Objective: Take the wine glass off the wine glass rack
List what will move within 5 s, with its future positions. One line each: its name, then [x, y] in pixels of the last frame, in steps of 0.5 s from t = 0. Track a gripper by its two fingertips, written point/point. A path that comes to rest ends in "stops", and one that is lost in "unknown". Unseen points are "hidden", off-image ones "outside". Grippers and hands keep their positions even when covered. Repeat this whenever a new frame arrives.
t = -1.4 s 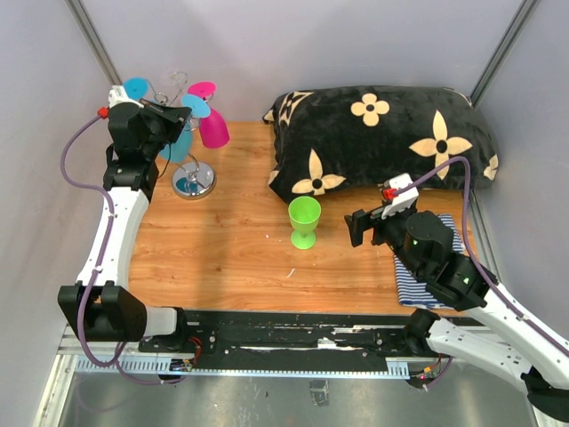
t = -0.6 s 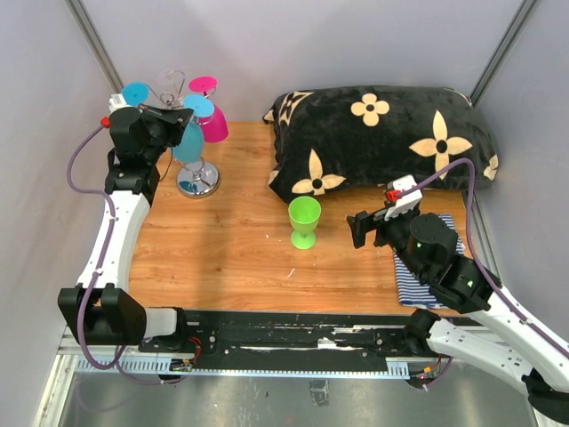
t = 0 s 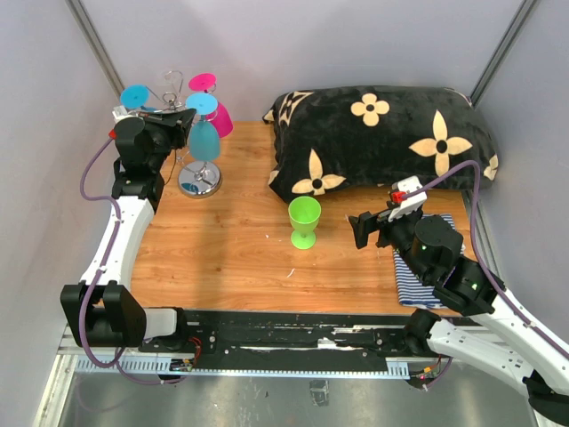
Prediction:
blue plastic wine glass: [204, 127] [206, 125] [208, 123] [210, 119] [213, 114] [217, 109] [230, 107] [234, 112] [236, 115] [250, 123] [259, 161]
clear wine glass: hidden hidden hidden [147, 136] [148, 136] [149, 136] hidden hidden hidden [165, 146] [166, 147]
robot's left gripper: [192, 109]/[192, 109] [189, 109]/[189, 109] [188, 109]/[188, 109] [190, 107]/[190, 107] [194, 103]/[194, 103] [201, 100]/[201, 100] [221, 91]/[221, 91] [221, 97]/[221, 97] [223, 104]/[223, 104] [237, 114]/[237, 114] [244, 160]/[244, 160]
robot's right gripper: [351, 215]/[386, 201] [351, 216]/[387, 202] [350, 216]/[386, 202] [351, 216]/[387, 202] [352, 217]/[388, 203] [355, 216]/[391, 202] [356, 216]/[392, 203] [357, 216]/[393, 203] [357, 216]/[393, 204] [353, 217]/[389, 205] [341, 214]/[373, 196]

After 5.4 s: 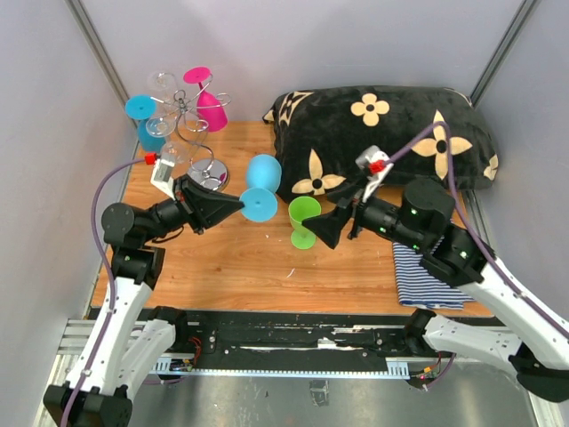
blue plastic wine glass: [261, 188] [259, 203] [259, 213] [261, 210] [262, 209] [263, 209] [262, 223] [266, 235] [268, 236] [274, 237] [283, 238]
robot's left gripper: [243, 201]/[243, 201] [241, 221]/[241, 221] [242, 227]/[242, 227] [242, 224]/[244, 231] [250, 225]/[250, 230] [264, 229]/[264, 229] [257, 256]/[257, 256] [257, 277]/[257, 277] [257, 279]/[257, 280] [257, 282]/[257, 282] [261, 272]/[259, 284]
robot's right gripper: [303, 220]/[325, 196] [270, 236]/[279, 222] [265, 230]/[265, 230] [267, 224]/[268, 224] [267, 224]/[268, 224] [268, 225]/[269, 224] [302, 210]/[319, 192] [318, 202]/[330, 196] [302, 199]/[309, 198] [271, 215]/[273, 213] [282, 220]/[282, 220]

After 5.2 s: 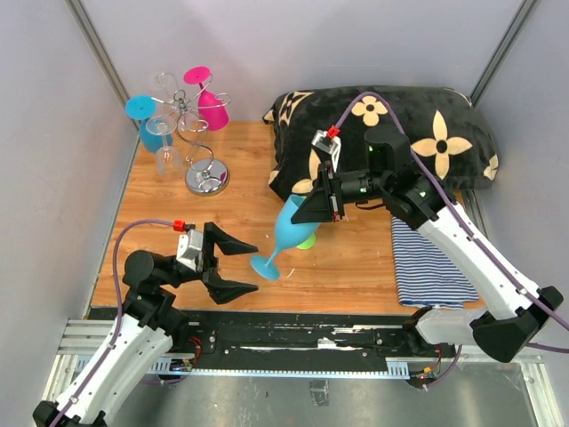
blue plastic wine glass: [288, 233] [326, 250] [365, 234] [361, 229] [356, 223] [355, 221] [354, 220] [351, 219] [337, 218] stops
robot's left gripper: [257, 250]/[258, 285] [239, 228]/[253, 255] [224, 219]/[244, 232] [219, 226]/[238, 230] [220, 226]/[238, 230] [221, 227]/[240, 230] [220, 230]/[239, 231] [209, 229]/[229, 228] [194, 224]/[216, 219] [171, 205]/[200, 196] [177, 155]/[212, 148]
robot's right gripper: [291, 219]/[291, 219] [322, 245]/[322, 245] [364, 229]/[365, 228] [353, 225]/[354, 225] [346, 219]/[347, 219] [344, 216]/[345, 216] [342, 215]/[343, 215] [340, 216]/[341, 215] [323, 214]/[334, 210] [327, 194]/[348, 186] [337, 195]/[368, 186]

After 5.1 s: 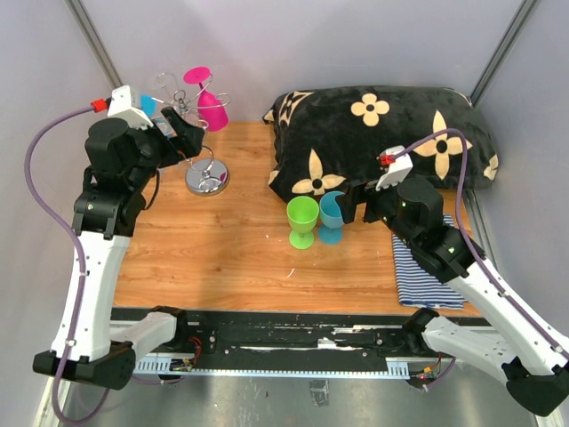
clear wine glass: [166, 149] [168, 145] [167, 147] [168, 146] [167, 147] [169, 146] [170, 146] [171, 146] [168, 148] [158, 149] [152, 145]
robot's left gripper: [168, 138]/[201, 129] [138, 135]/[164, 118] [143, 136]/[159, 123] [139, 137]/[151, 124] [147, 133]/[154, 125] [148, 132]/[152, 127] [150, 131]/[152, 128] [152, 132]/[153, 129] [152, 131]/[154, 127] [148, 129]/[150, 127] [154, 124]/[154, 124]
robot's right gripper: [338, 196]/[370, 187] [343, 199]/[376, 190] [348, 202]/[381, 194] [350, 203]/[383, 196] [351, 206]/[384, 199] [352, 206]/[385, 200] [352, 206]/[385, 200] [354, 206]/[387, 200] stops

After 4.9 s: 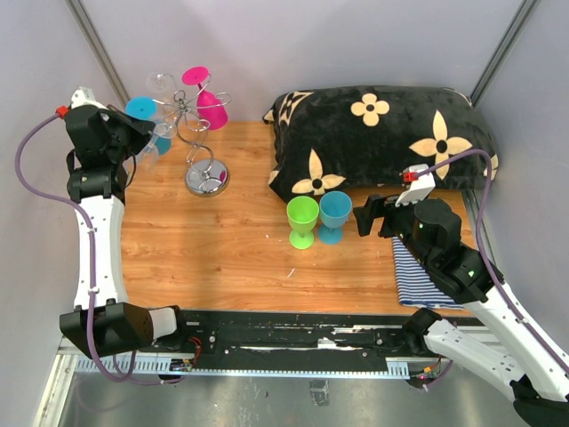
clear wine glass: [149, 144] [157, 148] [154, 145] [156, 142] [159, 142] [160, 142] [162, 141] [166, 140] [180, 141] [185, 144] [201, 154]
robot's left gripper: [151, 123]/[151, 123] [149, 121]/[149, 121] [138, 120]/[138, 120] [142, 115]/[142, 115] [146, 115]/[146, 115] [149, 116]/[149, 116] [153, 117]/[153, 117] [155, 119]/[155, 119] [165, 120]/[165, 120] [175, 124]/[175, 124] [186, 140]/[186, 140]

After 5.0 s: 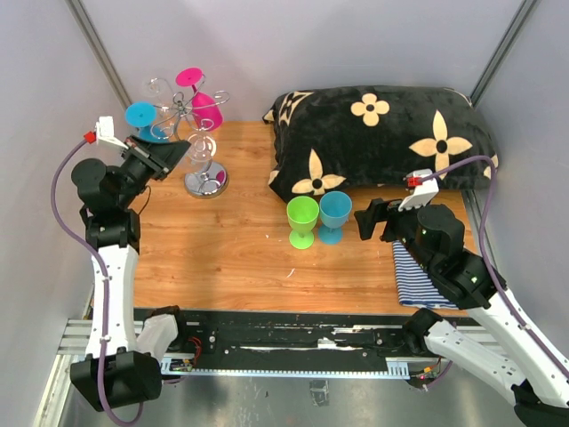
clear wine glass: [201, 154] [237, 193] [253, 213] [265, 227] [270, 225] [274, 217] [274, 217] [273, 222] [277, 232] [278, 238] [278, 240]
robot's left gripper: [188, 142]/[188, 142] [230, 184]/[230, 184] [255, 218]/[255, 218] [260, 222]/[260, 222] [257, 228]/[260, 231] [264, 233]/[267, 236] [272, 234]/[272, 235] [262, 253]/[263, 253] [263, 272]/[263, 272] [260, 275]/[260, 276] [260, 276]/[260, 276]
robot's right gripper: [357, 211]/[391, 205] [332, 210]/[359, 199] [288, 220]/[300, 210] [273, 233]/[275, 232] [273, 229]/[273, 229] [277, 223]/[277, 222] [278, 225]/[279, 225] [300, 211]/[313, 197] [321, 196]/[333, 193] [310, 200]/[316, 201] [295, 206]/[299, 209]

